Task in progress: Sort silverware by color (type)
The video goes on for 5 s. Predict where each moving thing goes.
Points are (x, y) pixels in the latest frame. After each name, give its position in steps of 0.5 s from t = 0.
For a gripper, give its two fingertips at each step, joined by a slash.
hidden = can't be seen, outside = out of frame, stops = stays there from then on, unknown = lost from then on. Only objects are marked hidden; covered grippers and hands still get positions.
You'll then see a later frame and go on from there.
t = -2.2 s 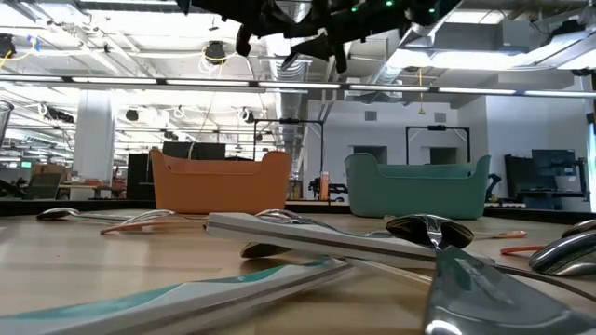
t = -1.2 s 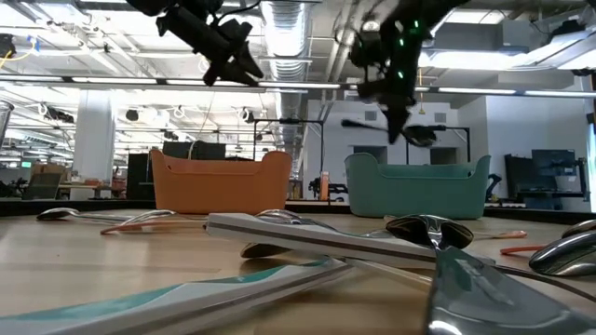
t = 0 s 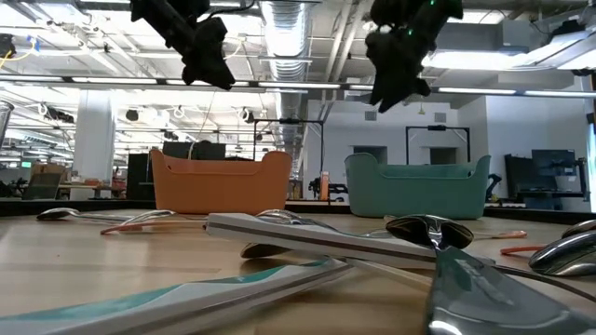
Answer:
orange-handled spoon: (453, 231) (453, 231) (453, 231) (453, 231) (446, 230) (411, 210) (363, 127) (339, 53) (333, 28) (331, 15) (326, 5)
robot's left gripper: (230, 88)/(233, 83) (234, 81)/(236, 76) (235, 65)/(238, 58) (212, 47)/(217, 40) (209, 58)/(213, 53) (210, 66)/(214, 62) (224, 63)/(228, 58) (253, 29)/(259, 19) outside outside outside
robot's right gripper: (372, 104)/(382, 112) (392, 104)/(395, 118) (482, 167)/(462, 173) (469, 230)/(443, 226) (460, 250)/(448, 247) (414, 221)/(413, 221) (357, 121)/(357, 122) (334, 44)/(334, 44) (329, 19)/(329, 19) (329, 9)/(329, 9) outside

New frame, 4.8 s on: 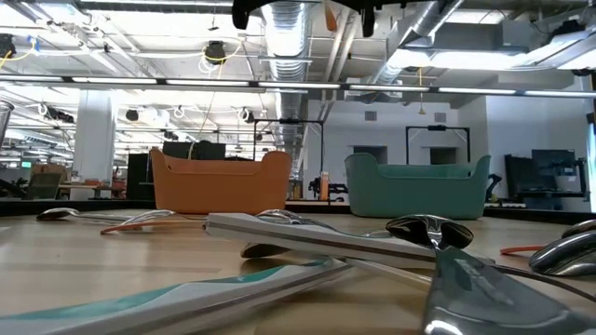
orange-handled spoon: (328, 6) (324, 4) (319, 2) hidden (244, 99) (237, 125) (220, 145) (209, 154) hidden hidden hidden
robot's left gripper: outside outside outside outside (253, 66)/(253, 66) (242, 97)/(242, 97) (234, 120)/(234, 120) (225, 131)/(226, 131) (228, 117)/(234, 112) (254, 67)/(260, 56) (261, 30)/(269, 12)
robot's right gripper: outside outside outside outside (322, 34)/(327, 41) (324, 38)/(328, 46) (328, 47)/(333, 54) (338, 60)/(343, 66) (377, 105)/(384, 111) (489, 122)/(495, 126) (588, 143)/outside

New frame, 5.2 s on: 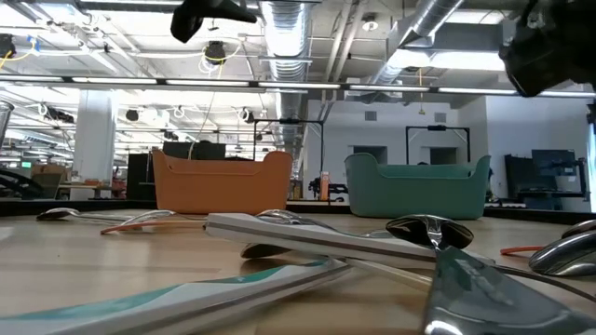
orange-handled spoon: (584, 229) (577, 229) (524, 174) hidden hidden hidden hidden hidden (237, 112) (210, 152) hidden
large silver spoon: (570, 254) (570, 254) (562, 250) stops
robot's left gripper: (257, 19)/outside (241, 9)/outside outside outside outside outside outside outside (214, 83)/(214, 83) (201, 135)/(208, 133) (220, 101)/(231, 91)
robot's right gripper: outside outside (569, 236)/(572, 237) (355, 19)/(356, 23) outside outside outside outside/(317, 16) (364, 34)/(375, 52) (400, 71)/(413, 85) (506, 123)/(526, 130)

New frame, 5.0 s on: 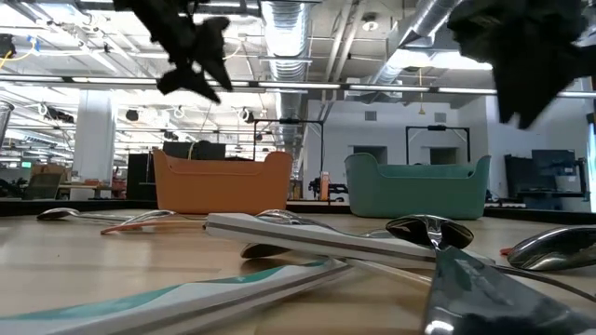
large silver spoon: (559, 248) (559, 248) (558, 248) (557, 247) (547, 207) (551, 222) (556, 238) (561, 253) stops
large silver spoon: hidden hidden hidden (554, 226) (480, 140) hidden hidden hidden (114, 20) (68, 9) hidden
large silver spoon: (473, 277) (473, 277) (473, 277) (473, 277) (482, 274) (483, 268) (484, 263) (484, 258) stops
robot's left gripper: (220, 101)/(231, 91) (231, 62)/(240, 46) (229, 63)/(237, 48) (228, 63)/(236, 46) (242, 44)/(250, 24) outside outside outside (161, 18)/(162, 17) outside outside
robot's right gripper: (506, 123)/(526, 130) outside outside (593, 240)/(594, 240) (431, 117)/(433, 119) outside outside outside outside/(266, 21) (269, 103)/(277, 115) (261, 175)/(264, 178)

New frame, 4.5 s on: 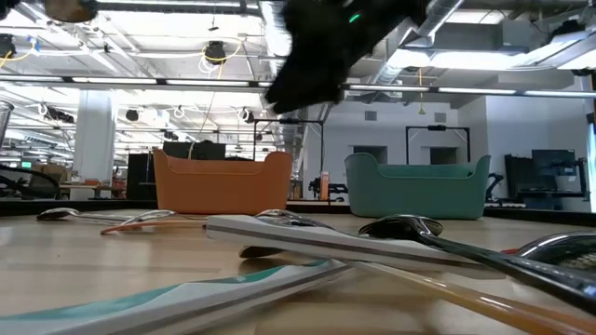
silver spoon: (177, 220) (177, 220) (187, 209) (213, 182) (239, 155) (238, 46) (234, 17) (231, 15) (230, 11) (229, 8) (188, 6)
robot's left gripper: outside outside outside outside (119, 24)/(121, 15) (178, 12)/outside (217, 1)/outside outside outside outside outside
robot's right gripper: (269, 103)/(277, 115) (261, 175)/(264, 178) (264, 212)/(266, 212) (274, 228)/(279, 228) (282, 189)/(285, 191) (237, 30)/(240, 35) outside (230, 4)/(232, 9) outside/(234, 3) outside outside/(236, 7)

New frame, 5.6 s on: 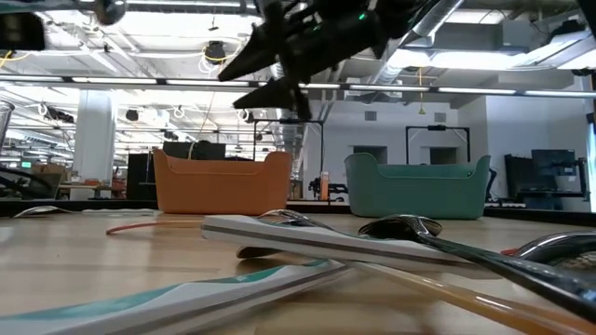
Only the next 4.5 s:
silver spoon: (65, 8) (8, 65) hidden hidden hidden hidden hidden hidden hidden hidden
silver spoon: (82, 212) (82, 212) (82, 212) (82, 212) (82, 212) (82, 212) (80, 186) (58, 106) (45, 58) hidden
robot's left gripper: (28, 10)/(28, 10) outside outside (99, 129)/(113, 121) (105, 194)/(116, 194) (89, 221)/(96, 223) (93, 189)/(93, 189) (84, 71)/(84, 71) outside outside
robot's right gripper: (223, 79)/(238, 106) (238, 100)/(250, 122) (278, 101)/(288, 121) (298, 112)/(307, 128) (305, 118)/(316, 133) (306, 119)/(319, 134) (303, 110)/(318, 125) (288, 74)/(309, 96) (293, 60)/(317, 84) (308, 72)/(333, 94)

